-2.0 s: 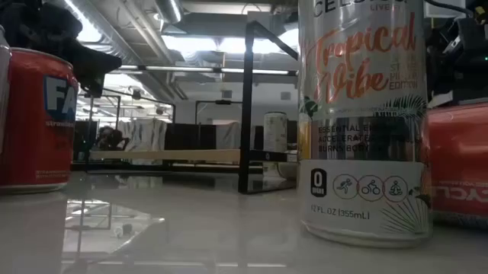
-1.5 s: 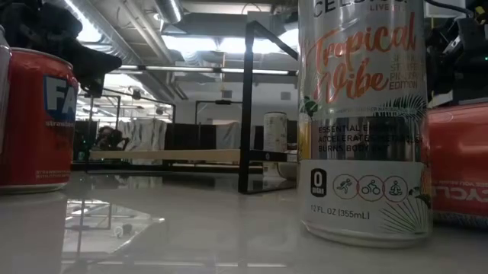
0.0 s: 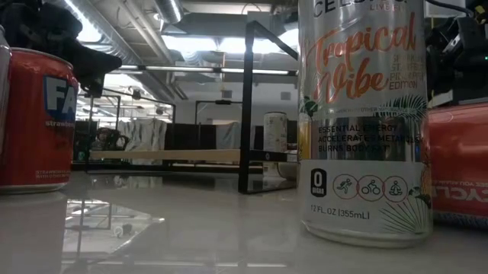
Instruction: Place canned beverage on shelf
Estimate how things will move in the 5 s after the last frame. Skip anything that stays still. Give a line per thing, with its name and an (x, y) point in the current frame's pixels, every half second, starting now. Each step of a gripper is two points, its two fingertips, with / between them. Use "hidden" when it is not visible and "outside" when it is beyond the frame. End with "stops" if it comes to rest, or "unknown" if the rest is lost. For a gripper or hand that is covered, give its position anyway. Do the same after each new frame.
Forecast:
robot's right gripper: (379, 75)/(379, 75) (382, 51)/(376, 70) (390, 22)/(376, 58) outside/(381, 26) (370, 8)/(374, 32) (361, 18)/(374, 32) (355, 36)/(371, 48) (369, 68)/(386, 74) (369, 93)/(387, 98) (372, 114)/(389, 115) (376, 118)/(392, 119)

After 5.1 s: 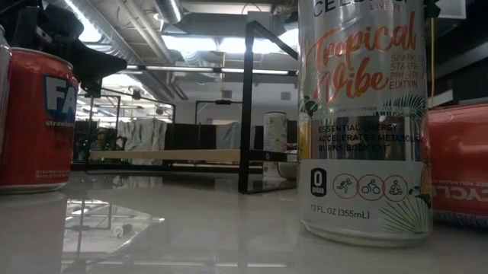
white slim can with pink band: hidden hidden hidden hidden hidden hidden (294, 68) (276, 70) (284, 84) (291, 94) (290, 99)
robot's right gripper: (376, 118)/(392, 119) (376, 118)/(392, 119) (377, 118)/(391, 119) (377, 117)/(390, 119) (356, 84)/(368, 90) (337, 42)/(347, 54) (306, 34)/(313, 48) (280, 28)/(283, 44) (286, 45)/(288, 59) (291, 58)/(292, 71) (289, 62)/(290, 72)

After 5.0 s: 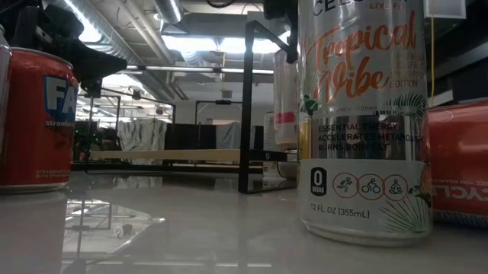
white slim can with pink band: (290, 99) (289, 108) stops
robot's right gripper: (289, 62)/(290, 72) (287, 71)/(288, 80) (289, 71)/(289, 81) (289, 72)/(290, 83) (292, 71)/(292, 83) (294, 70)/(294, 83) (299, 38)/(298, 55) (325, 8)/(324, 26) (356, 54)/(359, 66) (350, 104)/(355, 114) (346, 135)/(353, 143)

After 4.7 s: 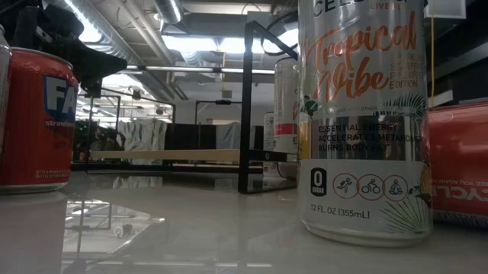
white slim can with pink print: (299, 164) (299, 164) (299, 164) (299, 164) (299, 164) (302, 163) (304, 162) hidden hidden (307, 52) (303, 45)
robot's left gripper: (127, 66)/(127, 66) (127, 66)/(127, 66) (127, 66)/(127, 66) (127, 66)/(127, 66) (127, 66)/(127, 66) (127, 66)/(127, 66) (127, 66)/(127, 66) (128, 60)/(128, 60) (122, 11)/(122, 11) (118, 0)/outside (125, 1)/outside
robot's right gripper: (346, 115)/(352, 124) (343, 140)/(351, 148) (338, 144)/(347, 150) (337, 146)/(349, 152) (339, 171)/(351, 172) (339, 177)/(350, 177) (345, 170)/(355, 172) (346, 138)/(356, 143) (339, 96)/(349, 106) (319, 59)/(326, 75) (315, 52)/(322, 69)

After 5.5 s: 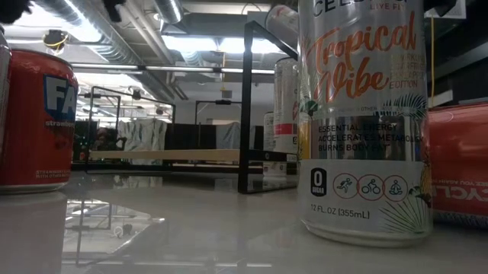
white slim can with pink print: (299, 37) (296, 30) (293, 23) (292, 16) (292, 14) (291, 14) (291, 14) (291, 14) (291, 13) (293, 10) (294, 8)
robot's left gripper: outside outside outside (267, 3)/outside (268, 1)/outside outside outside outside (267, 4)/outside (267, 4)/outside outside
robot's right gripper: (313, 41)/(317, 60) (314, 35)/(315, 55) (319, 27)/(315, 48) (320, 27)/(315, 47) (322, 30)/(316, 50) (322, 31)/(316, 51) (322, 31)/(316, 51) (322, 31)/(316, 51) (322, 31)/(316, 50) (318, 21)/(312, 42) (316, 16)/(310, 37)

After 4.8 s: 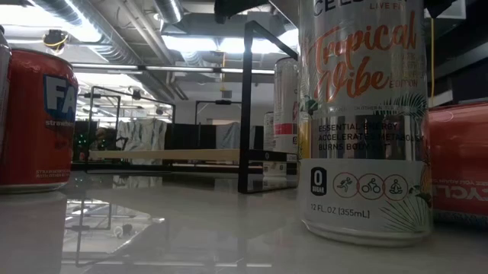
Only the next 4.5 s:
robot's left gripper: outside outside (268, 8)/outside (279, 19)/outside (281, 15)/outside (287, 23)/outside (288, 17)/outside (294, 19)/outside (295, 13)/outside (295, 14)/outside
robot's right gripper: (316, 16)/(310, 37) (316, 16)/(310, 37) (324, 24)/(317, 47) (334, 18)/(324, 46) (342, 16)/(332, 47) (342, 4)/(333, 40) (340, 6)/(331, 41) (337, 9)/(329, 43) (337, 9)/(329, 43) (339, 4)/(329, 46)

